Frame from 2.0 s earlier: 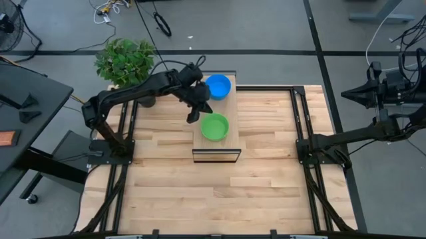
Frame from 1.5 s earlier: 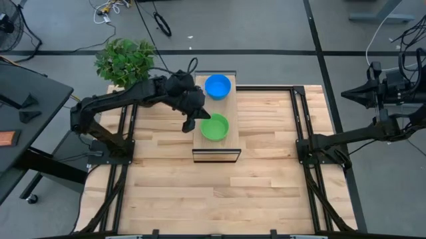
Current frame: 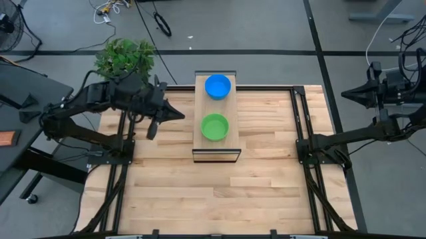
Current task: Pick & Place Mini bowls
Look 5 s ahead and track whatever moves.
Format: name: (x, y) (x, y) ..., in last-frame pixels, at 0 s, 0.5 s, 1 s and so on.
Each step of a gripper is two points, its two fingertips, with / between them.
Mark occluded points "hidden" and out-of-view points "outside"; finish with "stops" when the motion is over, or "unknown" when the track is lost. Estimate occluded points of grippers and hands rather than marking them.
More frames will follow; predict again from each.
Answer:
robot's left gripper: (184, 117)/(184, 117) (175, 117)/(175, 117) (180, 133)/(180, 133) (181, 141)/(181, 141) (173, 146)/(173, 146) (168, 147)/(168, 147) (166, 149)/(166, 149) (165, 151)/(165, 151) (164, 149)/(164, 149) (165, 147)/(165, 147) (164, 145)/(164, 146)

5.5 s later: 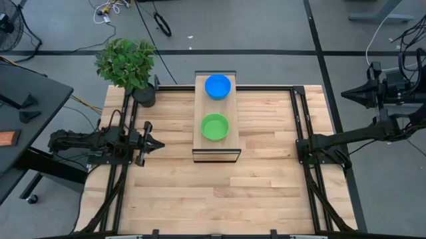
robot's right gripper: (340, 95)/(340, 94) (340, 95)/(340, 94) (341, 94)/(341, 94) (350, 80)/(350, 80) (340, 62)/(340, 61) (317, 58)/(317, 58) (309, 68)/(309, 68) (291, 89)/(291, 89) (285, 105)/(285, 105) (288, 116)/(288, 116) (292, 121)/(292, 121)

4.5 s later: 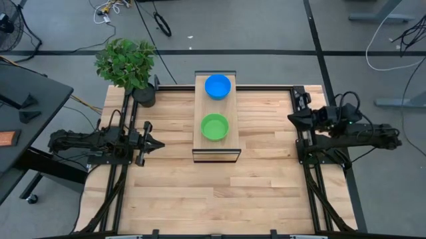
robot's right gripper: (288, 116)/(288, 116) (292, 121)/(292, 121) (295, 124)/(295, 124) (296, 126)/(296, 126) (294, 126)/(294, 126) (286, 130)/(286, 130) (272, 133)/(272, 133) (268, 136)/(268, 136) stops

